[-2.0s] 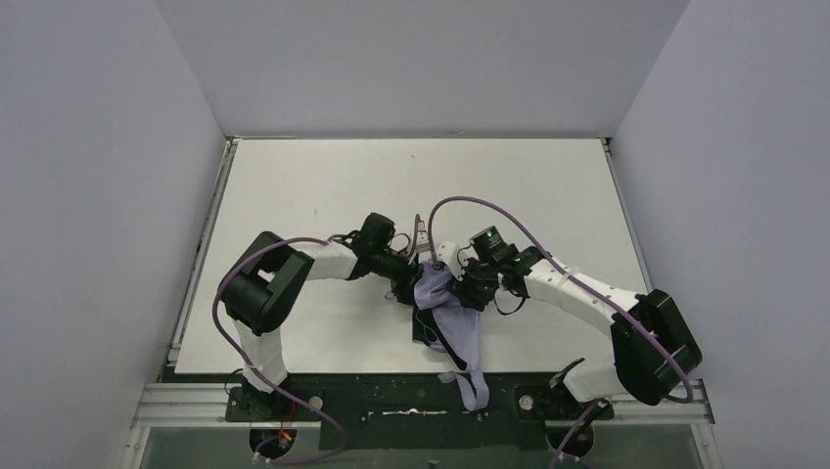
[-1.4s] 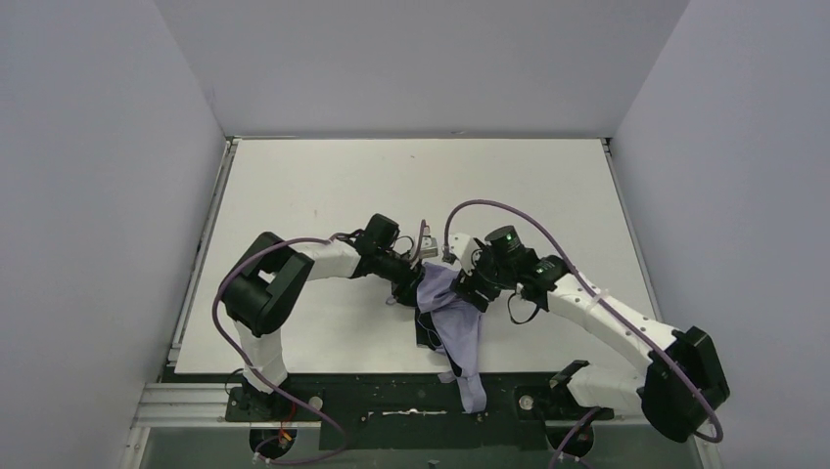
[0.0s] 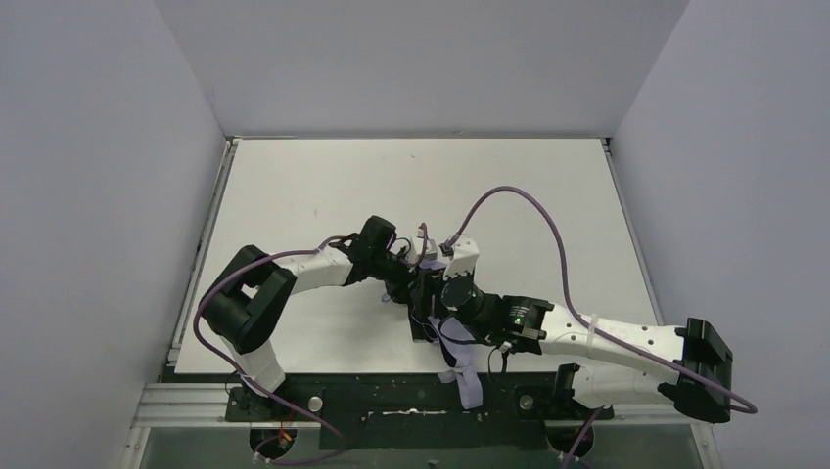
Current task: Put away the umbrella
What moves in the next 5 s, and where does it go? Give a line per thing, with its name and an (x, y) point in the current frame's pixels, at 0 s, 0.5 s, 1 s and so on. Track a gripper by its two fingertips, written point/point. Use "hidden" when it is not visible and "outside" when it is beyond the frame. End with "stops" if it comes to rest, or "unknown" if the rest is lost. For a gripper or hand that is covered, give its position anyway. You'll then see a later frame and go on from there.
robot's right gripper: (412, 293)/(438, 286) (404, 293)/(427, 283) (423, 294)/(430, 291) (450, 291)/(454, 290) (457, 312)/(460, 311) (468, 310)/(472, 309) (478, 297)/(482, 296) (472, 284)/(476, 282) (444, 347)/(446, 345) (437, 352)/(446, 347) (454, 312)/(483, 298)

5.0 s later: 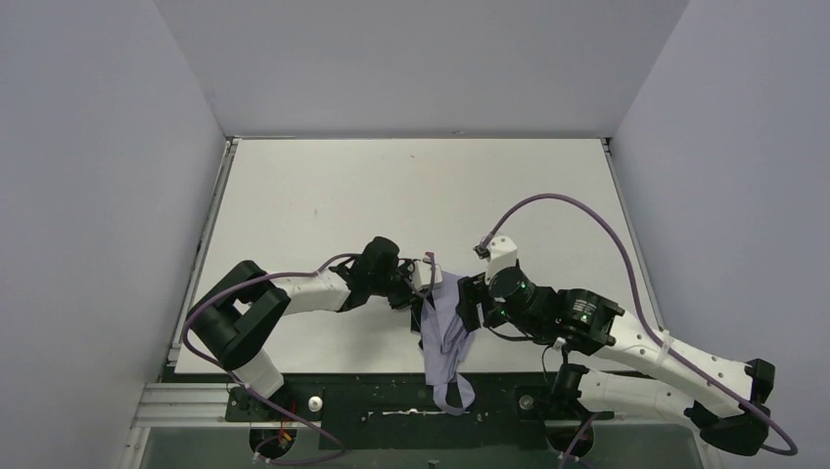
robot's left gripper: (419, 287)/(421, 298) (419, 287)/(421, 298) (419, 286)/(421, 298) (419, 287)/(420, 299) (413, 288)/(415, 299) (398, 262)/(405, 284) (369, 256)/(383, 277) (361, 255)/(384, 284) (369, 264)/(392, 291) (386, 268)/(409, 289) (400, 286)/(419, 303)
robot's right gripper: (457, 309)/(487, 295) (467, 274)/(501, 263) (451, 291)/(475, 275) (444, 309)/(465, 291) (442, 308)/(456, 296) (440, 305)/(452, 293) (440, 310)/(447, 293) stops

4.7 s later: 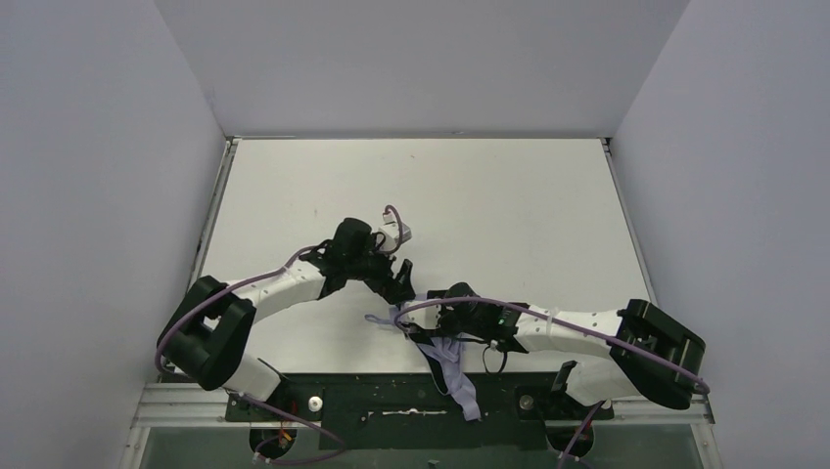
lavender folding umbrella: (438, 341) (438, 339) (438, 338) (437, 337) (438, 335) (437, 330) (435, 321) (434, 313) (437, 313) (444, 320) (446, 323)
robot's left gripper: (394, 275)/(415, 295) (403, 287)/(421, 304) (411, 290)/(427, 308) (413, 301)/(425, 317) (418, 308)/(421, 313) (416, 307)/(420, 313) (411, 295)/(415, 302) (408, 284)/(412, 292) (414, 280)/(417, 289) (425, 287)/(425, 297) (427, 288)/(427, 297)
robot's right gripper: (443, 312)/(443, 294) (443, 309)/(444, 293) (443, 306)/(444, 290) (442, 305)/(444, 289) (443, 306)/(445, 290) (448, 307)/(455, 278) (460, 292)/(484, 273) (467, 325)/(496, 323) (468, 309)/(500, 309) (474, 261)/(503, 256) (460, 270)/(477, 250)

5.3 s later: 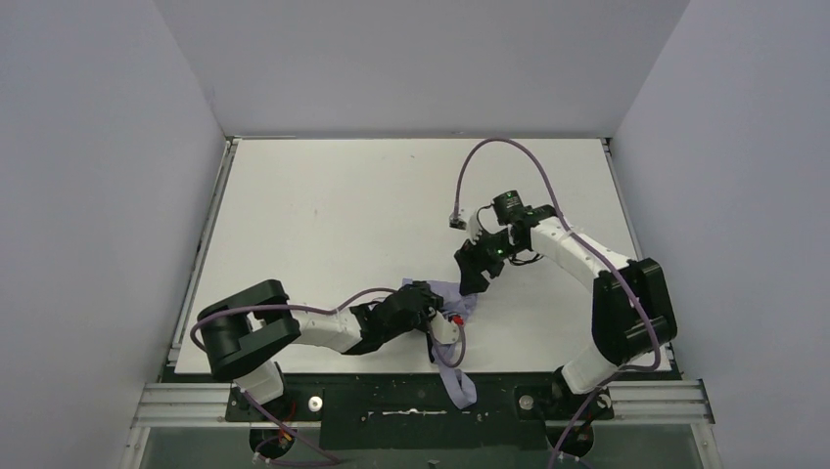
robot's left gripper: (428, 288)/(428, 298) (429, 288)/(428, 297) (419, 270)/(427, 300) (362, 256)/(392, 289) (360, 257)/(389, 281) (393, 265)/(414, 288) (403, 272)/(419, 289) (403, 275)/(423, 278) (412, 284)/(428, 284) (415, 287)/(430, 287) (422, 288)/(424, 288)
robot's right gripper: (460, 292)/(471, 273) (456, 302)/(462, 289) (456, 300)/(461, 290) (456, 303)/(460, 291) (455, 312)/(456, 298) stops

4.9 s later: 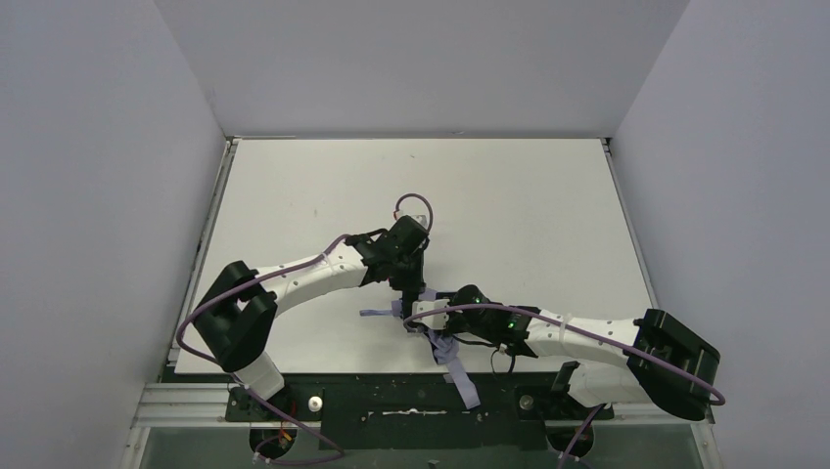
lavender folding umbrella: (436, 326) (435, 324) (434, 321) (434, 322) (435, 323) (436, 323) (436, 323) (438, 323) (438, 319) (433, 307) (427, 295)
robot's left gripper: (422, 289)/(424, 289) (432, 275)/(434, 275) (432, 270)/(434, 270) (424, 267)/(425, 267) (391, 248)/(406, 255) (397, 287)/(410, 296) (405, 299)/(416, 309) (410, 313)/(418, 321) (414, 313)/(416, 315) (404, 299)/(407, 302) (396, 284)/(399, 288)
robot's right gripper: (450, 310)/(451, 296) (450, 309)/(451, 296) (450, 309)/(451, 295) (451, 309)/(451, 296) (452, 309)/(451, 296) (452, 308)/(450, 296) (452, 308)/(450, 296) (451, 308)/(450, 296) (454, 308)/(454, 294) (460, 304)/(470, 275) (451, 296)/(473, 278)

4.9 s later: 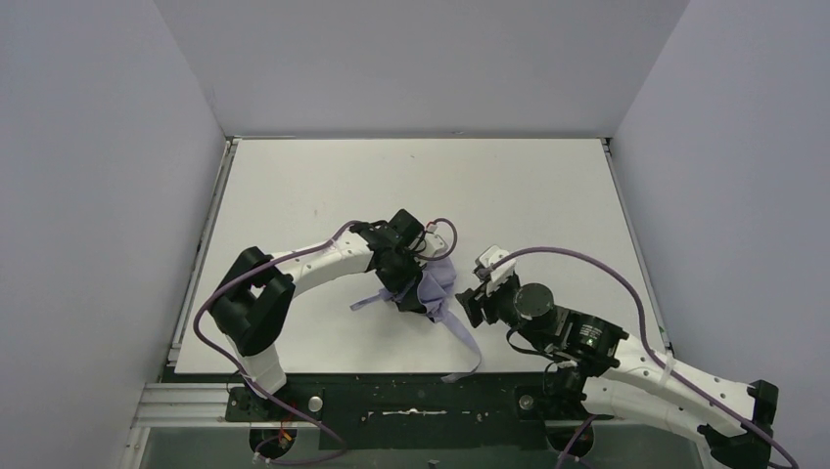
robot's right gripper: (456, 294)/(477, 275) (419, 292)/(440, 283) (409, 301)/(430, 296) (415, 293)/(426, 292) (442, 301)/(445, 301) (470, 295)/(474, 294) (477, 316)/(481, 316) (490, 299)/(510, 298) (503, 272)/(533, 278) (460, 259)/(485, 250) (447, 272)/(459, 250)

